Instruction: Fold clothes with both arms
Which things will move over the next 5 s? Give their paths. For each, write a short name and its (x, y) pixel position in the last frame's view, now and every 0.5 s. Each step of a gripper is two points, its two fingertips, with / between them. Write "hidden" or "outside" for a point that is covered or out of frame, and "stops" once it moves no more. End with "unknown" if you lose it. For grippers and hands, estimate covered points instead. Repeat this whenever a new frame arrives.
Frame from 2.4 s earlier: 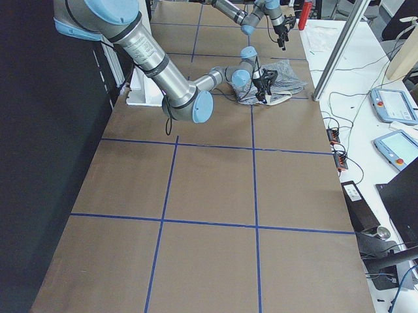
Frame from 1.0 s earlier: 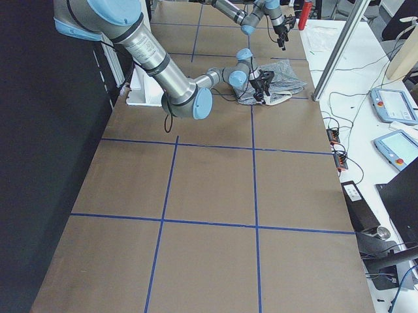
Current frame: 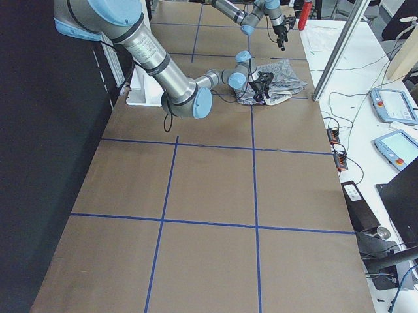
striped shirt: (269, 83) (269, 84) (269, 84) (267, 86) (261, 91) (257, 94) stops
robot's right gripper: (268, 99)/(265, 105) (268, 100)/(266, 103) (267, 98)/(267, 98) (259, 102)/(259, 103) (248, 110)/(248, 111) (246, 109)/(245, 112) (238, 93)/(237, 104) (225, 93)/(230, 100) stops

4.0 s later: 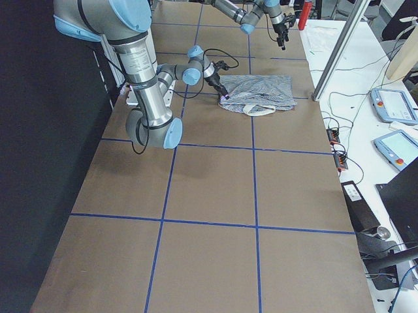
robot's right gripper: (223, 95)/(228, 99) (223, 96)/(228, 99) (224, 95)/(229, 98) (223, 96)/(228, 99) (223, 97)/(227, 100) (224, 97)/(227, 99) (226, 98)/(226, 98) (227, 99)/(227, 99) (224, 109)/(224, 109) (221, 108)/(222, 109) (225, 94)/(229, 103)

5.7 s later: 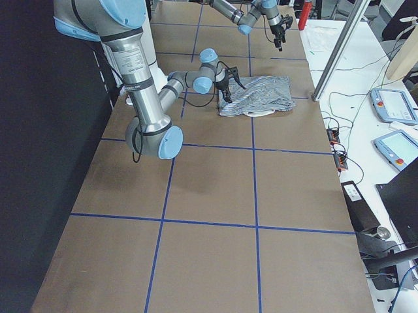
robot's left gripper: (284, 45)/(280, 53) (283, 45)/(279, 53) (283, 45)/(279, 53) (282, 46)/(279, 53) (282, 46)/(279, 53) (282, 46)/(279, 54) (282, 46)/(279, 54) (282, 46)/(278, 53) (282, 46)/(279, 53) (279, 48)/(275, 55) (258, 54)/(256, 58)
robot's right gripper: (230, 96)/(231, 103) (230, 102)/(231, 108) (229, 104)/(229, 111) (229, 106)/(229, 112) (229, 107)/(229, 110) (229, 108)/(229, 108) (228, 108)/(228, 108) (223, 110)/(223, 110) (220, 109)/(220, 109) (221, 93)/(220, 104) (228, 88)/(225, 102)

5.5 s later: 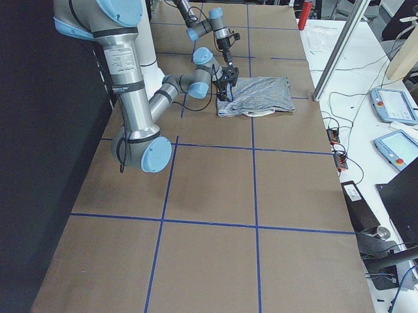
robot's left gripper: (229, 69)/(231, 70) (221, 76)/(224, 77) (219, 77)/(222, 79) (217, 79)/(219, 81) (217, 80)/(219, 81) stops
robot's right gripper: (232, 86)/(228, 100) (233, 85)/(229, 100) (233, 85)/(229, 100) (233, 86)/(229, 100) (233, 86)/(229, 101) (233, 86)/(229, 101) (233, 86)/(229, 101) (233, 86)/(229, 101) (233, 87)/(229, 102) (233, 91)/(228, 104) (227, 95)/(220, 104)

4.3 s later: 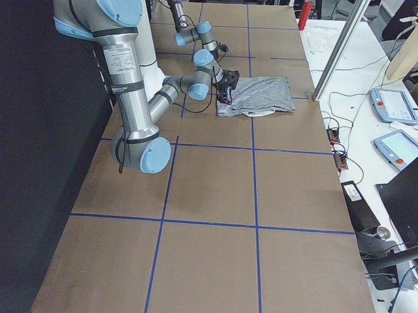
striped shirt: (254, 96) (254, 96) (254, 96) (254, 96) (254, 96) (254, 96) (254, 96) (255, 96) (255, 95) (236, 90) (224, 88)
robot's left gripper: (219, 80)/(219, 80) (220, 80)/(220, 80) (220, 80)/(220, 80) (220, 80)/(220, 80) (220, 80)/(220, 80) (220, 80)/(220, 80) (220, 80)/(220, 80) (220, 80)/(220, 80) (219, 77)/(219, 77) (210, 58)/(210, 58) (205, 48)/(205, 48)
robot's right gripper: (233, 89)/(229, 103) (230, 93)/(223, 104) (226, 98)/(218, 106) (225, 103)/(217, 110) (227, 104)/(220, 111) (227, 104)/(219, 111) (226, 105)/(219, 110) (223, 107)/(223, 107) (223, 101)/(222, 101) (209, 82)/(208, 82) (200, 79)/(199, 79)

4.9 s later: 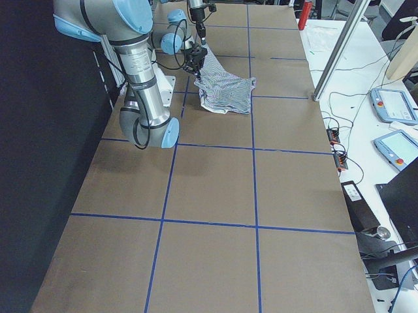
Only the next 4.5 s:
striped shirt: (223, 87) (226, 91) (230, 93) (233, 94) stops
robot's left gripper: (204, 47)/(205, 47) (215, 54)/(215, 54) (235, 60)/(235, 60) (245, 67)/(245, 68) (247, 73)/(247, 74) (248, 75)/(248, 75) (248, 75)/(248, 75) (248, 75)/(248, 75) (252, 70)/(252, 73) (257, 59)/(256, 66)
robot's right gripper: (200, 78)/(200, 78) (207, 82)/(206, 82) (224, 89)/(224, 89) (238, 94)/(238, 95) (244, 98)/(243, 98) (244, 100)/(243, 101) (244, 101)/(243, 102) (244, 102)/(244, 102) (246, 99)/(244, 103) (240, 85)/(236, 95)

